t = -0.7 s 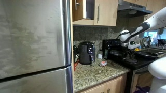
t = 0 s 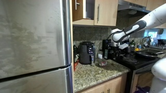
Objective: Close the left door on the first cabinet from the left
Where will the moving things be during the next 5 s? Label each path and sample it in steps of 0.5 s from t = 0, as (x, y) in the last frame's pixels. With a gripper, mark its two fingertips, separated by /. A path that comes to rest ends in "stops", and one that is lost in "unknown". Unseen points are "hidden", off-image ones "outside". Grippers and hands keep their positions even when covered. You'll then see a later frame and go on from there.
wooden cabinet door with metal handle: (79, 10) (79, 10) (79, 10) (79, 10) (79, 10) (79, 10) (79, 10) (79, 10) (81, 10) (85, 11) (86, 12)
gripper: (118, 58)/(115, 61) (112, 53)/(109, 56) (106, 49)/(104, 51) (109, 40)/(107, 42) (102, 35)/(103, 37) (98, 27)/(99, 29) (90, 17)/(87, 15) (86, 9)/(82, 5) (85, 6)/(80, 2) (103, 11)/(98, 8) (109, 13)/(103, 11)

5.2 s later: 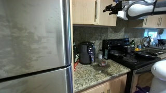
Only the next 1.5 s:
gripper: (109, 14)/(104, 11) (119, 14)/(113, 12) (114, 16)/(109, 13) (107, 19)/(102, 15)

